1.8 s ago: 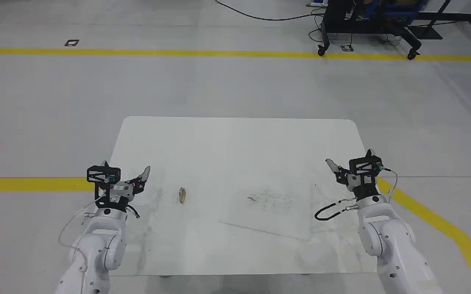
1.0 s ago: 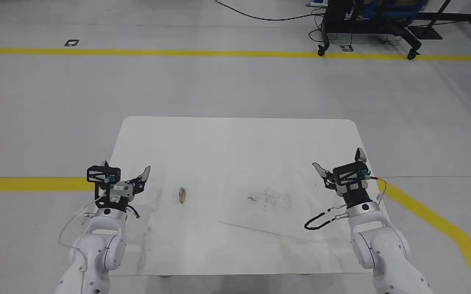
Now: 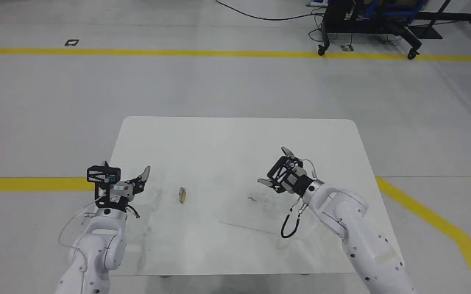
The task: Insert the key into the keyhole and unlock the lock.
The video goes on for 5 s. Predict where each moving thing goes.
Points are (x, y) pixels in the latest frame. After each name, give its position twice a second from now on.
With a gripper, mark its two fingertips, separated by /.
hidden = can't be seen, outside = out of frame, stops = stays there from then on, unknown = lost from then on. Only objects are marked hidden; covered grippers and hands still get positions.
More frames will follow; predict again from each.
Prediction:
small silver key: (252, 198) (252, 198) hidden hidden hidden (245, 180) (243, 180) (241, 177) (234, 172) (230, 167) (231, 162)
robot's left gripper: (107, 164)/(154, 169) (107, 164)/(154, 169) (107, 164)/(154, 169) (107, 164)/(154, 169) (107, 164)/(154, 169) (107, 164)/(154, 169) (111, 156)/(158, 162) (188, 145)/(197, 147) (214, 155)/(201, 154) (229, 158)/(227, 160) (229, 161)/(229, 164)
robot's right gripper: (257, 182)/(285, 148) (250, 207)/(264, 166) (243, 209)/(245, 190) (245, 195)/(245, 194) (247, 185)/(247, 184) (241, 177)/(241, 176) (242, 178)/(242, 178) (243, 166)/(243, 166) (235, 163)/(235, 163) (235, 155)/(234, 155) (235, 149)/(235, 149)

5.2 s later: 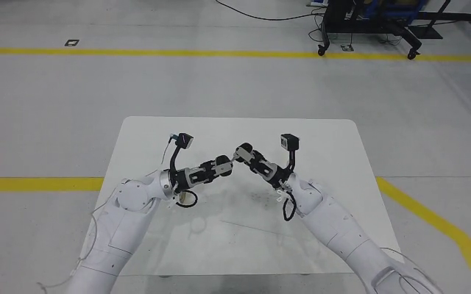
small silver key: (233, 159) (231, 160) (224, 153) (229, 172) (236, 190) (237, 190) (243, 184) (251, 175) (255, 170) stops
robot's left gripper: (231, 163)/(231, 166) (231, 160)/(231, 160) (222, 151)/(222, 151) (228, 179)/(228, 179) (235, 190)/(236, 190) (237, 190)/(237, 190) (235, 180)/(238, 185) (226, 176)/(237, 191) (150, 169)/(191, 185) (164, 185)/(202, 204) (171, 189)/(194, 199)
robot's right gripper: (236, 148)/(236, 148) (233, 152)/(233, 152) (239, 162)/(235, 149) (242, 173)/(246, 157) (242, 194)/(245, 181) (236, 193)/(237, 188) (241, 187)/(241, 187) (256, 170)/(256, 170) stops

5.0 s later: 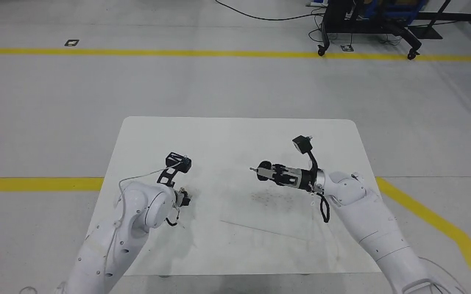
small silver key: (255, 170) (255, 170) (255, 170) (255, 170) (255, 170) (247, 157) (244, 135) (245, 134) (260, 131) (252, 141) (249, 145)
brass padlock: (183, 195) (183, 195) (184, 193) (200, 177) (211, 165) (232, 162) (225, 162) (226, 155) (229, 140) (225, 143) (227, 145)
robot's left gripper: (171, 189)/(194, 199) (175, 191)/(189, 197) (183, 192)/(187, 193) (188, 190)/(189, 190) (210, 162)/(210, 162) (234, 155)/(234, 155) (231, 154)/(231, 154) (231, 149)/(231, 149) (235, 133)/(236, 133) (228, 136)/(228, 136) (233, 137)/(233, 137)
robot's right gripper: (256, 170)/(256, 170) (256, 170)/(256, 170) (256, 170)/(256, 170) (256, 170)/(256, 170) (256, 170)/(256, 170) (244, 158)/(244, 158) (241, 137)/(241, 137) (242, 136)/(242, 136) (262, 130)/(262, 130) (253, 137)/(253, 136) (261, 139)/(261, 139)

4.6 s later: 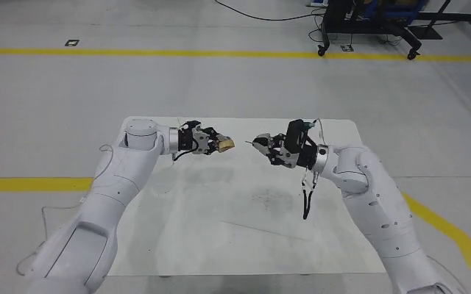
small silver key: (251, 143) (249, 146) (246, 149) (241, 151) (236, 154) (236, 154) (237, 154) (237, 153) (236, 152) (238, 151) (243, 151)
brass padlock: (224, 144) (228, 146) (231, 147) (231, 147) (230, 147) (231, 147) (232, 148) (232, 148) (231, 148) (233, 147) (239, 145)
robot's left gripper: (232, 140)/(232, 140) (232, 136)/(232, 136) (236, 145)/(236, 144) (235, 143)/(235, 143) (235, 144)/(235, 144) (235, 145)/(235, 144) (236, 146)/(236, 146) (236, 148)/(237, 147) (235, 146)/(235, 146) (236, 143)/(236, 143) (243, 142)/(244, 141)
robot's right gripper: (251, 143)/(252, 143) (256, 141)/(256, 140) (248, 149)/(248, 149) (240, 155)/(240, 154) (238, 153)/(238, 152) (239, 152)/(239, 151) (238, 151)/(238, 151) (237, 151)/(237, 151) (242, 169)/(237, 135) (243, 183)/(245, 142) (236, 172)/(236, 171)

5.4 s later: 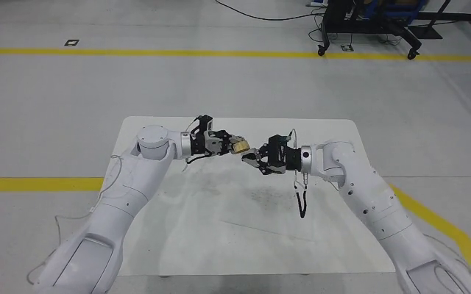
small silver key: (244, 151) (238, 148) (240, 144) (241, 141) (242, 137) (243, 138) (243, 138) (245, 136) (247, 135) (247, 135) (244, 141)
brass padlock: (240, 145) (235, 139) (235, 136) stops
robot's left gripper: (244, 141)/(244, 140) (241, 134)/(241, 134) (235, 126)/(235, 126) (238, 125)/(238, 125) stops
robot's right gripper: (241, 160)/(241, 160) (244, 154)/(244, 153) (247, 176)/(251, 134) (243, 166)/(255, 127) (239, 156)/(245, 136) (237, 148)/(242, 136) (240, 143)/(244, 133) (244, 136)/(245, 135) (246, 135)/(246, 135) (246, 134)/(246, 134) (268, 131)/(276, 109)

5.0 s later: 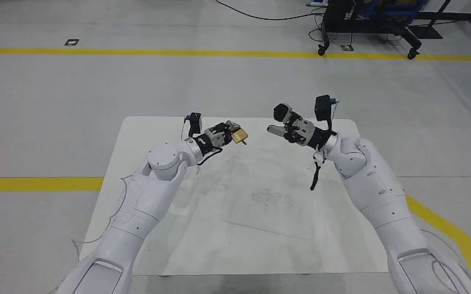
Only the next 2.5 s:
small silver key: (244, 141) (250, 160) (247, 176) (248, 198) (246, 203) (246, 204)
brass padlock: (237, 133) (246, 150) (242, 165) (242, 190) stops
robot's left gripper: (240, 124)/(240, 124) (250, 141)/(250, 140) (246, 156)/(246, 156) (243, 187)/(243, 187) (220, 188)/(249, 180) (182, 145)/(204, 138)
robot's right gripper: (268, 131)/(276, 109) (301, 117)/(314, 92) stops

